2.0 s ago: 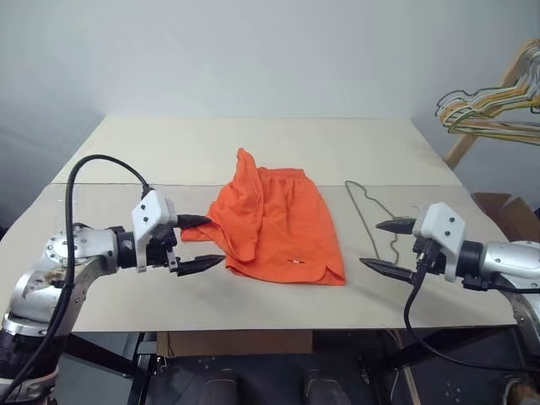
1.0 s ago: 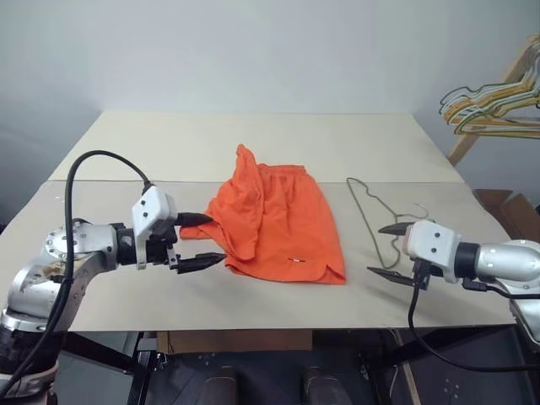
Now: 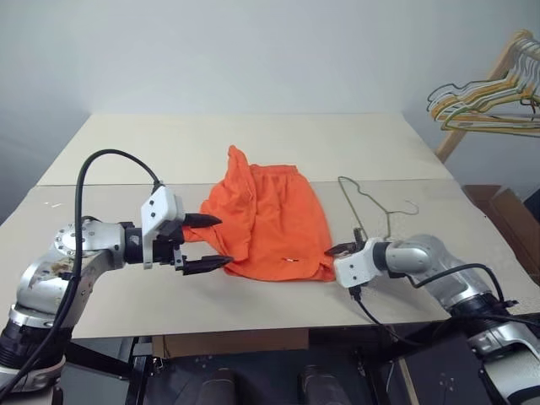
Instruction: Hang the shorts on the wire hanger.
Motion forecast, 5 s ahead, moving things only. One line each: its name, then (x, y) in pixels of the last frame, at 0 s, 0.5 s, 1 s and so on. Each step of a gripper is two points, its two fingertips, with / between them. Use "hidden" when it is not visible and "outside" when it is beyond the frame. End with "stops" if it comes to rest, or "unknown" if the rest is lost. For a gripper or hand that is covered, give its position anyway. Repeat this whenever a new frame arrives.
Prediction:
orange shorts: (266, 223) (250, 222) (239, 219) (239, 226) (235, 226) (229, 225) (221, 223) (216, 225) (221, 224) (252, 252) (252, 162)
left gripper: (223, 222)/(235, 259) (224, 219)/(235, 256) (221, 218)/(233, 254) (256, 251)/(265, 287) (265, 269)/(280, 298) (235, 272)/(243, 284) (196, 267)/(203, 273) (173, 267)/(178, 272) (171, 267)/(176, 271) (168, 267)/(172, 273) (197, 139)/(198, 144)
right gripper: (324, 252)/(336, 275) (283, 261)/(294, 274) (249, 253)/(256, 267) (311, 246)/(318, 283) (324, 241)/(327, 278) (311, 226)/(312, 261) (294, 207)/(294, 240) (283, 215)/(286, 223) (302, 219)/(305, 223) (341, 276)/(344, 283) (328, 131)/(330, 136)

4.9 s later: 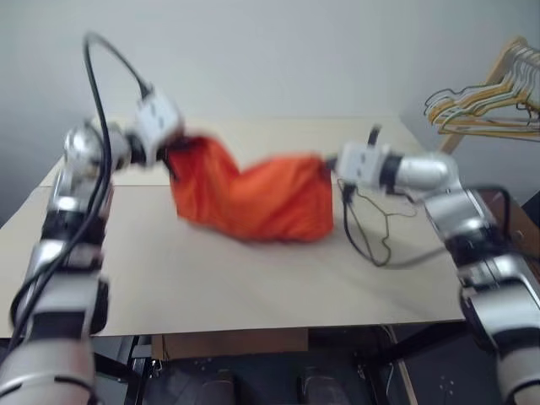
orange shorts: (253, 194) (249, 34) (246, 175) (236, 206) (229, 233) (232, 248) (240, 248) (238, 248) (235, 249) stops
olive wire hanger: (374, 219) (371, 214) (341, 207) (343, 210) (347, 212) (353, 215) (364, 219) (363, 218) (361, 217) (366, 211) (331, 182)
left gripper: (197, 139)/(198, 144) outside (204, 174)/(202, 181) (179, 252)/(179, 257) (177, 304)/(179, 309) (178, 306)/(165, 339) (205, 238)/(204, 282) (231, 210)/(235, 254) (237, 208)/(241, 251) (236, 210)/(241, 253) (240, 170)/(253, 209)
right gripper: (326, 161)/(327, 166) (339, 10)/(341, 17) (320, 195)/(321, 201) (310, 225)/(313, 231) (311, 248)/(314, 256) (315, 256)/(319, 280) (364, 219)/(349, 247) (382, 223)/(372, 247) (374, 240)/(372, 248) (375, 246)/(375, 250) (372, 193)/(372, 199)

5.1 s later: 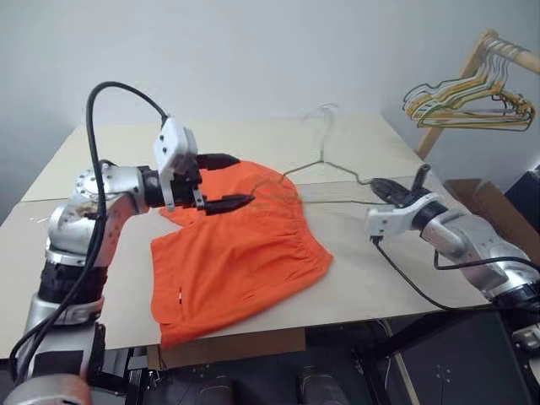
orange shorts: (233, 249) (226, 252) (222, 254) (223, 254) (224, 253) (227, 251) (230, 250) (232, 249) (234, 249) (240, 248) (235, 250)
olive wire hanger: (321, 175) (296, 184) (296, 179) (295, 190) (293, 201) (296, 206) (293, 203) (350, 200) (370, 225) (360, 251) (345, 242)
left gripper: (240, 160)/(256, 197) (251, 197)/(263, 225) (253, 214)/(259, 234) (248, 218)/(252, 231) (242, 221)/(244, 229) (241, 223)/(243, 228) (238, 220)/(240, 225) (217, 189)/(224, 219) (234, 219)/(235, 260) (231, 230)/(232, 272) (232, 230)/(232, 272)
right gripper: (371, 180)/(371, 186) (349, 171)/(348, 177) (350, 165)/(349, 171) (349, 180)/(348, 199) (348, 195)/(346, 227) (331, 207)/(325, 240) (326, 225)/(322, 232) (364, 246)/(362, 251) (372, 271)/(370, 275) (368, 302)/(366, 307) (348, 285)/(346, 289)

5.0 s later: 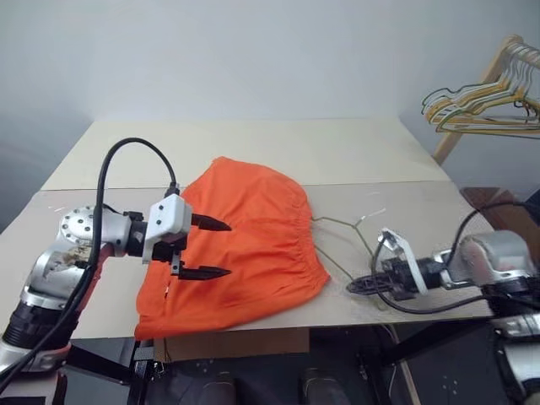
orange shorts: (235, 250) (234, 249) (235, 248) (238, 246) (236, 243) (221, 260) (219, 262) (215, 264) (213, 266) (213, 264) (208, 265)
olive wire hanger: (345, 242) (333, 236) (325, 226) (318, 211) (307, 171) (263, 199) (260, 196) (259, 200) (257, 203) (257, 191) (257, 181)
left gripper: (232, 230)/(232, 272) (229, 233)/(229, 275) (229, 237)/(228, 280) (226, 232)/(225, 276) (218, 197)/(218, 241) (212, 153)/(210, 197) (226, 187)/(219, 225) (219, 202)/(217, 229) (214, 217)/(216, 222) (213, 213)/(215, 219) (213, 209)/(216, 214)
right gripper: (348, 285)/(346, 289) (333, 274)/(332, 278) (321, 258)/(320, 263) (320, 244)/(319, 249) (329, 217)/(327, 221) (306, 224)/(305, 230) (305, 223)/(304, 229) (305, 226)/(303, 232) (305, 226)/(303, 235) (386, 197)/(362, 223) (318, 251)/(297, 267)

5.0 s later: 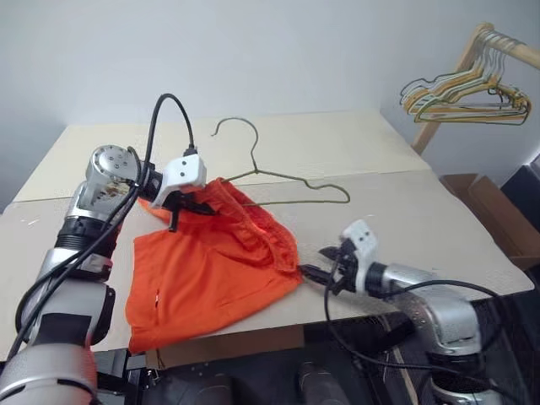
orange shorts: (208, 265) (207, 266) (208, 265) (212, 264) (238, 266) (254, 267) (258, 267) (255, 268) stops
olive wire hanger: (257, 181) (256, 182) (255, 183) (253, 185) (249, 190) (251, 200) (248, 213) (248, 216) (249, 218) (251, 218) (255, 218)
left gripper: (213, 209)/(216, 214) (214, 211)/(217, 216) (212, 211)/(215, 216) (212, 214)/(214, 219) (209, 219)/(213, 224) (208, 225)/(211, 230) (205, 233)/(208, 237) stops
right gripper: (318, 251)/(297, 267) (305, 255)/(294, 265) (317, 259)/(301, 277) (297, 256)/(293, 262) (324, 246)/(321, 249) (338, 239)/(337, 242) (344, 239)/(342, 242) (339, 232)/(334, 247) (334, 225)/(326, 252) (305, 219)/(293, 249) (261, 200)/(249, 225)

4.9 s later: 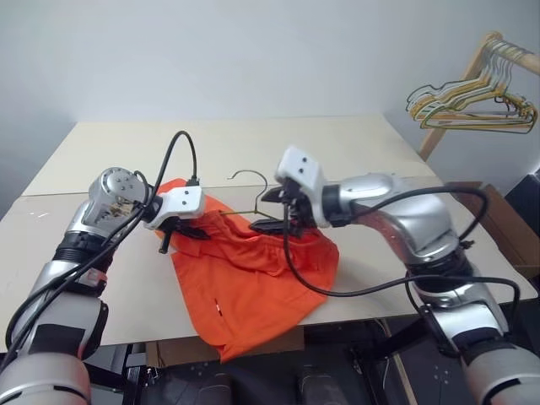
orange shorts: (252, 269) (253, 269) (254, 268) (258, 268) (260, 266) (266, 262) stops
olive wire hanger: (254, 219) (260, 218) (266, 217) (271, 216) (281, 218) (284, 220) (281, 217) (285, 210) (286, 207) (282, 208) (279, 208)
left gripper: (208, 234)/(211, 238) (202, 227)/(202, 243) (196, 221)/(194, 248) (189, 222)/(192, 241) (181, 225)/(184, 233) (174, 221)/(177, 226) (183, 211)/(185, 224) (194, 196)/(196, 223) (206, 199)/(208, 240) (226, 205)/(223, 243) (246, 210)/(238, 243)
right gripper: (261, 199)/(248, 226) (262, 204)/(254, 222) (264, 210)/(261, 218) (268, 211)/(266, 216) (279, 212)/(277, 217) (284, 214)/(281, 219) (279, 211)/(277, 217) (283, 205)/(281, 210) (282, 203)/(281, 208) (279, 203)/(277, 208) (277, 202)/(275, 208)

